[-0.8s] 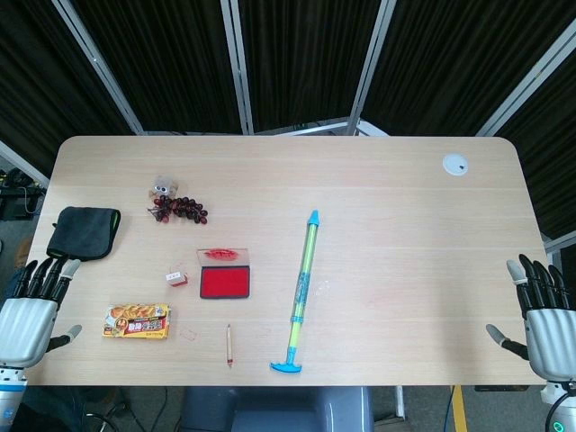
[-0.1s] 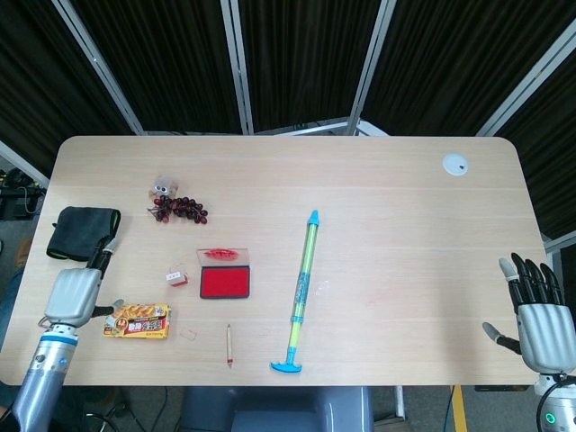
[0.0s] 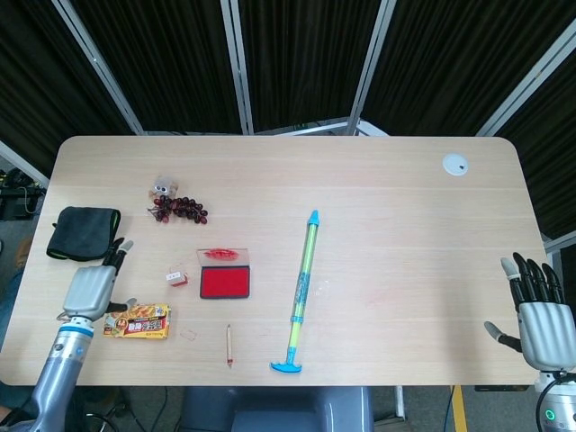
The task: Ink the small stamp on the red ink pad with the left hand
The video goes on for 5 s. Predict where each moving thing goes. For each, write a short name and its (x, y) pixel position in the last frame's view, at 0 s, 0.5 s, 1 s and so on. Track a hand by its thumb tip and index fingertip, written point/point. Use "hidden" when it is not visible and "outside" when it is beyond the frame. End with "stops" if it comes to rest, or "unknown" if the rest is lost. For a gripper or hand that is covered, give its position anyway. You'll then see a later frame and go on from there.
small white and red stamp: (176, 279) (176, 279) (176, 279) (176, 279) (177, 279) (177, 279) (195, 275) (216, 280) (220, 283) (220, 283) (207, 269)
left robot hand: (135, 300)/(131, 242) (167, 291)/(167, 256) (173, 287)/(172, 258) (174, 286)/(175, 265) (175, 285)/(176, 270) (173, 283)/(174, 271) (190, 280)/(193, 268) (212, 283)/(215, 272) (215, 287)/(218, 275) (215, 287)/(218, 275) (203, 274)/(206, 263)
right robot hand: (486, 323)/(503, 259) (490, 322)/(508, 258) (491, 321)/(509, 258) (493, 321)/(511, 257) (493, 320)/(512, 257) (493, 320)/(512, 257) (495, 319)/(515, 255) (499, 316)/(520, 253) stops

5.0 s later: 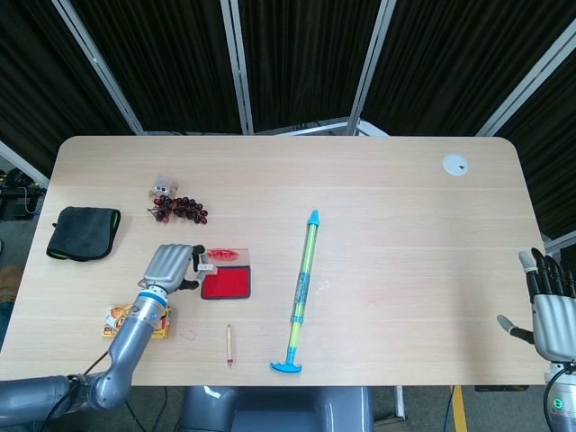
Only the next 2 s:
small white and red stamp: (207, 269) (186, 276) (175, 282) stops
left robot hand: (203, 274)/(206, 263) (181, 279)/(183, 268) (170, 290)/(171, 265) (157, 294)/(154, 243) (133, 285)/(125, 224)

